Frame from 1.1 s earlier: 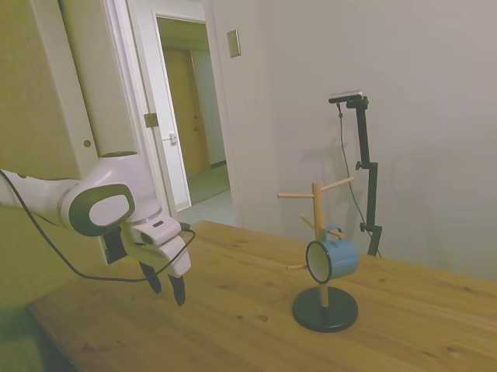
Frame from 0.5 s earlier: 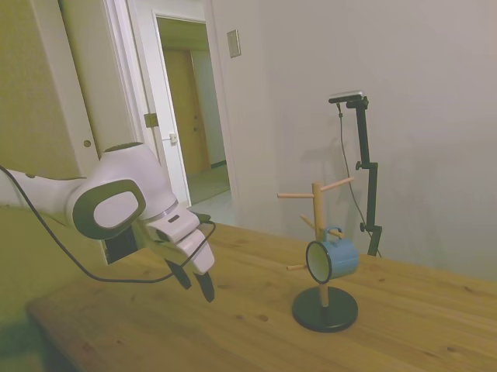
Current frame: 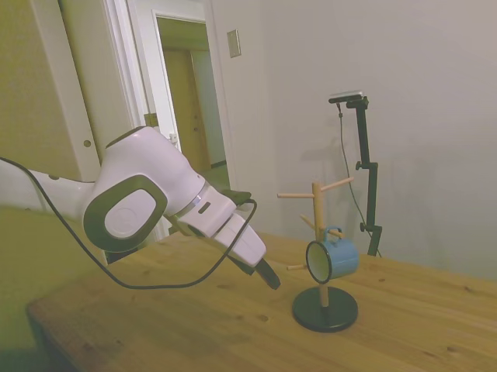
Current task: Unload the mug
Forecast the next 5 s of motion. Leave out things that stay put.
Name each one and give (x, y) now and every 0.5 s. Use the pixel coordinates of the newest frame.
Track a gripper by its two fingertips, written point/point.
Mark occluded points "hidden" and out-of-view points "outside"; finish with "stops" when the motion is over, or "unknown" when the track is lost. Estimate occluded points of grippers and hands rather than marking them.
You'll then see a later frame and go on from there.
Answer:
blue enamel mug: (332, 258) (332, 258) (332, 258) (332, 258) (332, 258) (332, 258) (332, 258) (331, 258) (327, 258) (320, 255) (314, 252)
gripper: (272, 283)/(249, 271) (307, 283)/(282, 268) (336, 280)/(312, 265) (347, 276)/(323, 263) (359, 283)/(335, 269) (364, 286)/(340, 271) (357, 280)/(342, 271) (345, 274)/(340, 271) (341, 271)/(341, 271) (334, 264)/(334, 264) (335, 262)/(335, 262)

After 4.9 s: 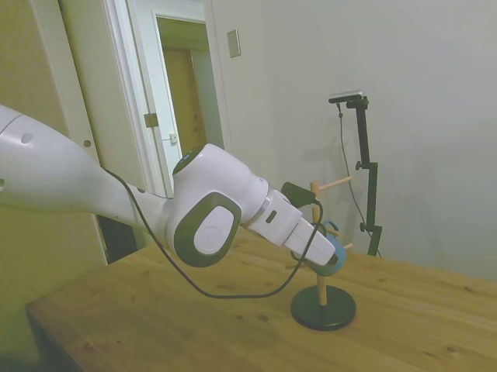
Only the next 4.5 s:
blue enamel mug: (319, 251) (296, 257) (272, 262) (252, 266) (244, 265) (239, 264) (240, 268) (241, 272) stops
gripper: (335, 261)/(335, 261) (350, 274)/(350, 274) (331, 295)/(331, 295) (254, 273)/(254, 273) (243, 262)/(243, 262) (250, 270)/(250, 270) (252, 279)/(252, 279) (252, 280)/(252, 280) (256, 281)/(252, 279) (260, 269)/(247, 263)

